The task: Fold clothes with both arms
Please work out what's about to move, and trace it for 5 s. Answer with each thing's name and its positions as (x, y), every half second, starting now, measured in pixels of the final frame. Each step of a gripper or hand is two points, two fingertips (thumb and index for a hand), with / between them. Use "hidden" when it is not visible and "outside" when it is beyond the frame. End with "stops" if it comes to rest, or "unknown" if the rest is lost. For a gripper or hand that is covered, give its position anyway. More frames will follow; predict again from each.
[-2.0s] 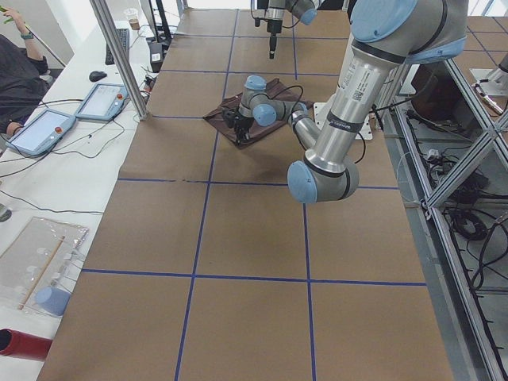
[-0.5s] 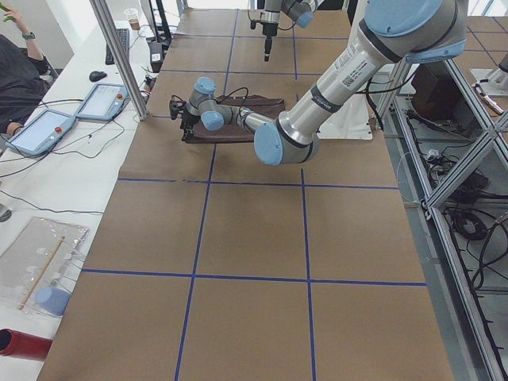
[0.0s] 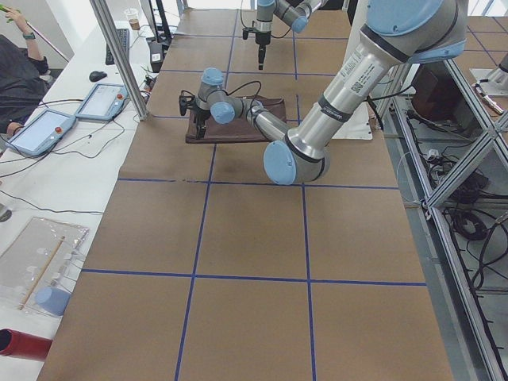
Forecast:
robot's left gripper: (196, 139)/(195, 124) (222, 130)/(220, 114) (230, 128)/(228, 112) stops
robot's right gripper: (261, 70)/(262, 63) (267, 89)/(267, 78) (276, 99)/(274, 87) (277, 104)/(275, 92) (279, 105)/(277, 93) (279, 104)/(277, 91) (277, 102)/(276, 89) (275, 97)/(274, 84) (276, 89)/(274, 76) (267, 97)/(264, 86) (265, 103)/(262, 91)

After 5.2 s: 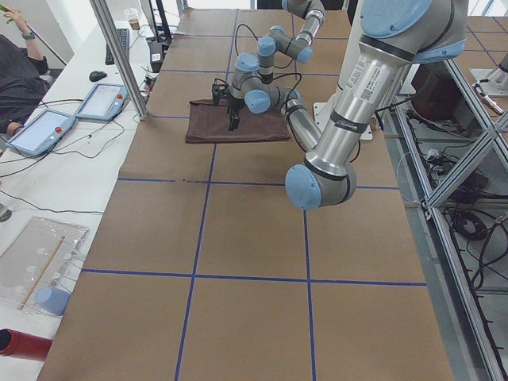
robot's right gripper: (266, 103)/(263, 92) (269, 104)/(267, 92) (268, 101)/(266, 89) (267, 94)/(265, 82) (265, 88)/(263, 77) (262, 95)/(259, 85) (266, 103)/(262, 94) (267, 103)/(265, 100) (266, 102)/(266, 101) (264, 96)/(264, 96) (269, 90)/(269, 90)

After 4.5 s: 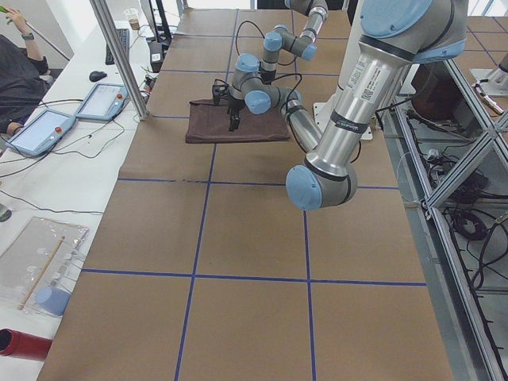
robot's left gripper: (231, 131)/(229, 115) (231, 131)/(229, 116) (232, 131)/(230, 115) (260, 128)/(253, 113) (292, 131)/(283, 118) (301, 134)/(292, 123) (297, 135)/(288, 125) (296, 133)/(288, 124) (294, 132)/(290, 126) (292, 129)/(291, 128) (290, 124)/(290, 123)
robot's right gripper: (264, 97)/(264, 97) (269, 90)/(269, 90) (263, 89)/(262, 83) (254, 82)/(253, 73) (251, 79)/(251, 71) (251, 79)/(250, 71) (250, 78)/(250, 70) (250, 77)/(250, 70) (250, 77)/(250, 70) (250, 77)/(250, 70) (256, 82)/(259, 75)

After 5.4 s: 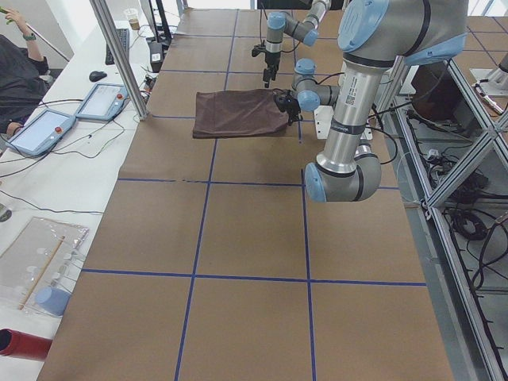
brown cloth garment: (241, 113) (241, 113) (242, 113) (242, 113) (242, 113) (242, 113) (248, 114) (254, 116) (255, 117) (249, 117) (243, 118)
hand on the right: (5, 13)/(2, 9) (10, 13)/(7, 7) (9, 13)/(6, 7) (7, 13)/(4, 7) (6, 13)/(3, 8) (4, 13)/(2, 8) (5, 13)/(2, 8) (5, 13)/(2, 8) (7, 14)/(3, 9) (9, 19)/(6, 12) (12, 23)/(9, 16)
robot's left gripper: (290, 124)/(290, 123) (289, 124)/(289, 124) (289, 123)/(289, 123) (289, 123)/(288, 123) (288, 123)/(288, 123) (288, 123)/(288, 123) (291, 122)/(291, 122) (308, 117)/(308, 117) (299, 113)/(298, 113) (259, 114)/(259, 114) (211, 135)/(209, 130)
robot's right gripper: (270, 91)/(277, 84) (278, 97)/(286, 90) (280, 98)/(288, 90) (282, 98)/(287, 92) (284, 98)/(287, 95) (282, 97)/(283, 97) (284, 95)/(284, 95) (294, 93)/(295, 92) (282, 89)/(283, 89) (249, 89)/(250, 89) (215, 96)/(218, 94)

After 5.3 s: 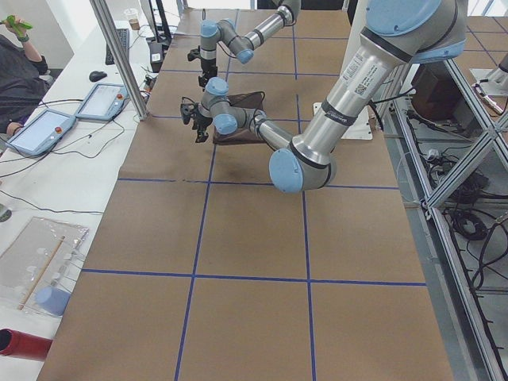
hand on the right: (14, 25)/(10, 17) (13, 26)/(9, 19) (12, 27)/(8, 20) (14, 28)/(10, 20) (15, 28)/(12, 21) (16, 30)/(13, 24) (11, 46)/(6, 43) (11, 45)/(6, 42) (10, 45)/(6, 42) (10, 43)/(4, 40) (9, 41)/(3, 38)
robot's left gripper: (196, 143)/(193, 130) (187, 156)/(187, 139) (173, 204)/(183, 184) (169, 262)/(187, 238) (187, 285)/(202, 258) (204, 280)/(215, 252) (210, 285)/(219, 257) stops
robot's right gripper: (204, 91)/(210, 86) (198, 64)/(203, 56) (211, 27)/(211, 19) (232, 11)/(231, 3) (239, 12)/(239, 5) (240, 12)/(240, 6) (245, 7)/(245, 2) (253, 7)/(254, 1) stops

